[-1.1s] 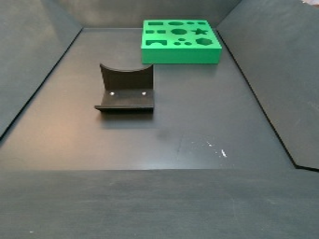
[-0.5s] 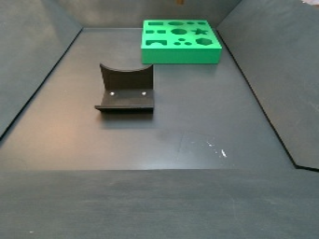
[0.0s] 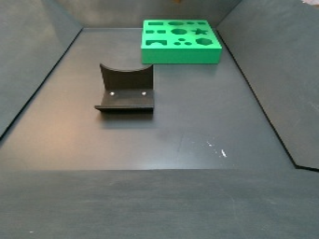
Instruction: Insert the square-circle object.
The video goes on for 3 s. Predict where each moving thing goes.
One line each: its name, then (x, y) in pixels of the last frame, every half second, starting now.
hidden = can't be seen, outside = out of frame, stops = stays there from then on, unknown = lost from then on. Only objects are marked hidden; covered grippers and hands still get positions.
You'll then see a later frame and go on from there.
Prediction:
brown two-pronged peg: (178, 1) (179, 1) (190, 5) (203, 10) (203, 9) (199, 9) (198, 9)

